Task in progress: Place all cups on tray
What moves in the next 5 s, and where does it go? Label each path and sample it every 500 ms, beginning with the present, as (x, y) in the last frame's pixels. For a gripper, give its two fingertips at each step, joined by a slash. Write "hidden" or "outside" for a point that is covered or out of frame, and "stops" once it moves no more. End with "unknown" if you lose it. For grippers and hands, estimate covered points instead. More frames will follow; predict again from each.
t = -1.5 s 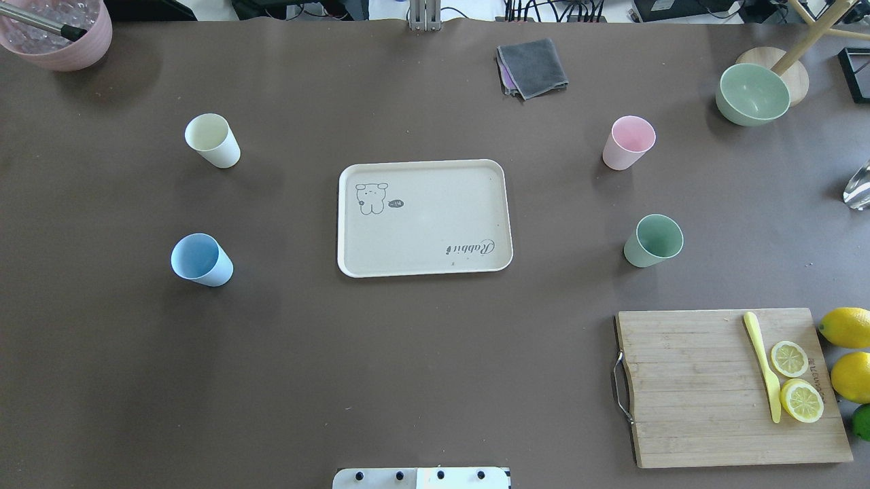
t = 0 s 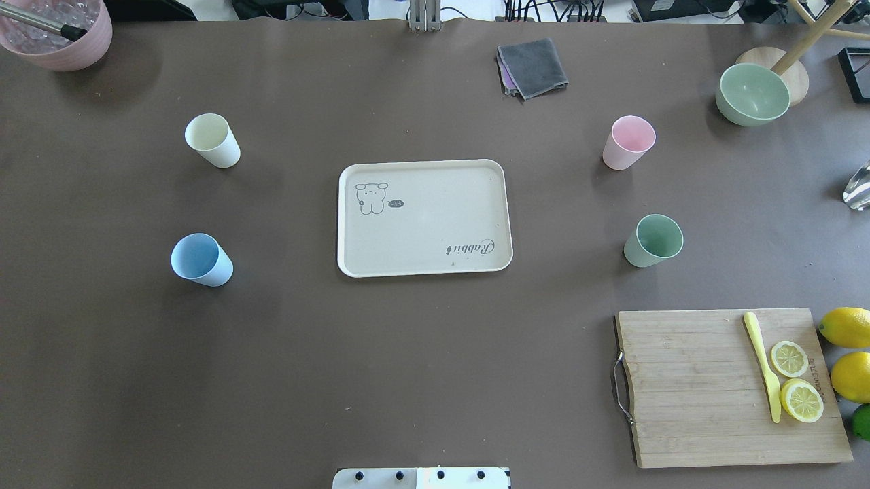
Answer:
robot's left gripper: outside outside outside outside outside/(17, 151) (52, 168)/(105, 171) (117, 230)/(171, 229) (137, 251)/(188, 251) (142, 254)/(189, 254) (166, 267)/(196, 268) (184, 262)/(186, 262)
robot's right gripper: outside outside outside outside outside outside outside (868, 201)/outside (863, 201)/outside stops

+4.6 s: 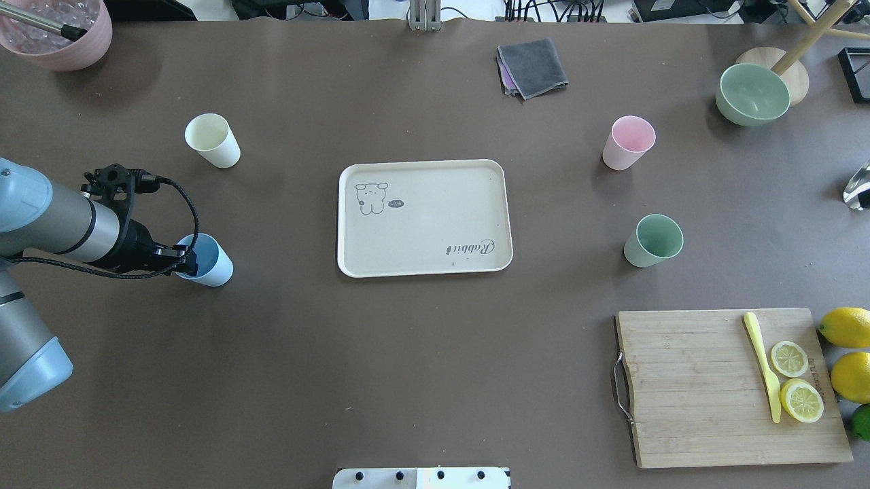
blue cup: (201, 259) (204, 251) (258, 219) (305, 208) (342, 214) (379, 219) stops
green cup: (654, 240) (654, 240) (654, 240) (654, 240) (654, 240) (654, 240) (654, 240) (654, 240) (654, 240) (636, 236) (610, 219)
robot's left gripper: (169, 268)/(196, 269) (185, 256)/(186, 256) (219, 209)/(221, 209) (309, 219)/(311, 219) (357, 235)/(359, 235) (364, 228)/(365, 228) (342, 204)/(366, 198) (326, 197)/(376, 185) (327, 196)/(377, 183) (301, 157)/(352, 146) (215, 81)/(269, 78)
robot's right gripper: (861, 203)/outside (860, 204)/outside (839, 206)/outside (734, 206)/(788, 210) (672, 214)/(726, 220) (652, 219)/(705, 227) (641, 221)/(694, 229) (648, 228)/(701, 235) (651, 235)/(699, 241) (651, 243)/(654, 243) (626, 225)/(628, 225)

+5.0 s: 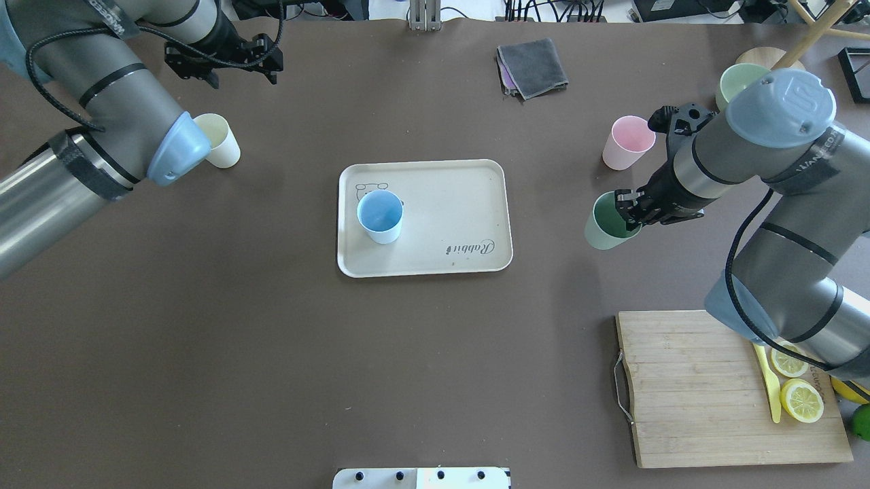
green cup: (613, 220) (551, 195) (499, 191) (475, 204) (466, 216) stops
cream cup: (212, 140) (212, 140) (212, 140) (212, 140) (212, 140) (212, 140) (213, 139) (220, 127) (276, 89) (327, 127) (378, 169)
robot's left gripper: (220, 83)/(273, 80) (164, 68)/(215, 73) (153, 80)/(202, 86) (158, 93)/(206, 100) (174, 115)/(220, 122) (171, 127)/(214, 133) (185, 136)/(207, 139) (202, 126)/(203, 126) (255, 89)/(256, 89) (358, 154)/(359, 154) (371, 179)/(372, 179)
robot's right gripper: (628, 226)/(630, 226) (570, 201)/(571, 201) (514, 191)/(516, 191) (484, 217)/(486, 217) (472, 207)/(496, 212) (483, 161)/(536, 176) (504, 136)/(557, 152) (533, 115)/(586, 131) (584, 119)/(636, 129) (669, 121)/(721, 123) (694, 121)/(745, 123)

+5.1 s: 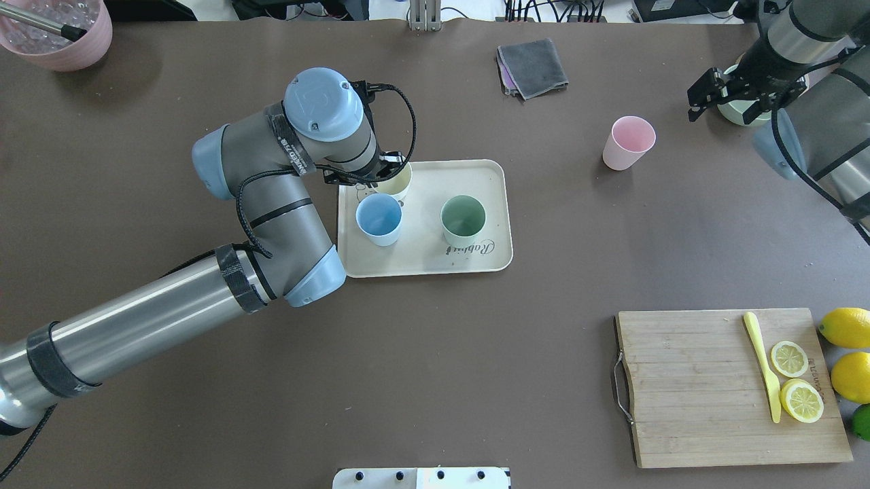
pink cup: (628, 143) (628, 143) (628, 143) (618, 139) (588, 125) (557, 112) (506, 136) (461, 172) stops
robot's left gripper: (371, 181)/(372, 181) (364, 184)/(374, 182) (336, 169)/(382, 164) (305, 136)/(361, 132) (294, 122)/(351, 116) (247, 97)/(304, 95) (180, 86)/(236, 92) (128, 75)/(184, 86) (86, 66)/(144, 76) (22, 64)/(81, 73) outside/(28, 120)
robot's right gripper: (690, 118)/(741, 120) (652, 113)/(700, 118) (631, 131)/(678, 137) (627, 147)/(665, 151) (634, 141)/(635, 141) (594, 108)/(596, 109) (512, 144)/(513, 144) (473, 176)/(476, 176) (458, 142)/(484, 150) (550, 94)/(604, 101) (757, 148)/(815, 141)

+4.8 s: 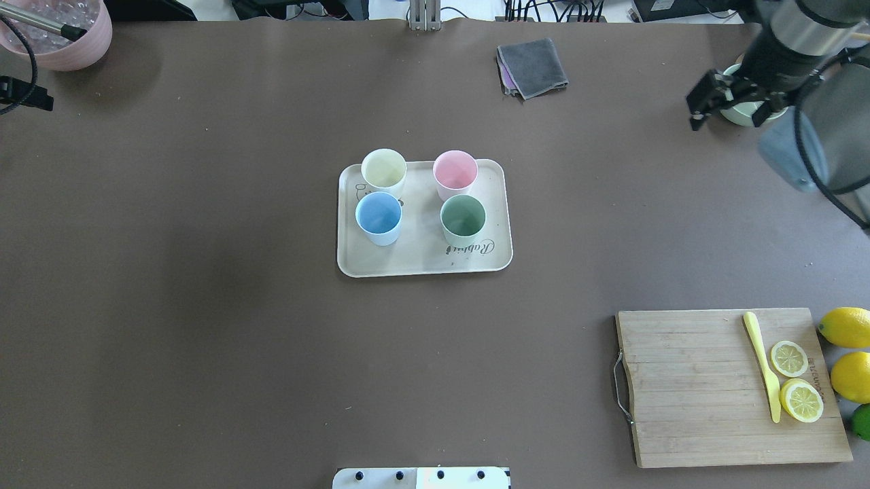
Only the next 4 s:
robot's left gripper: outside/(47, 102) outside outside outside outside outside stops
robot's right gripper: (687, 124)/(744, 121) outside outside outside outside outside outside stops

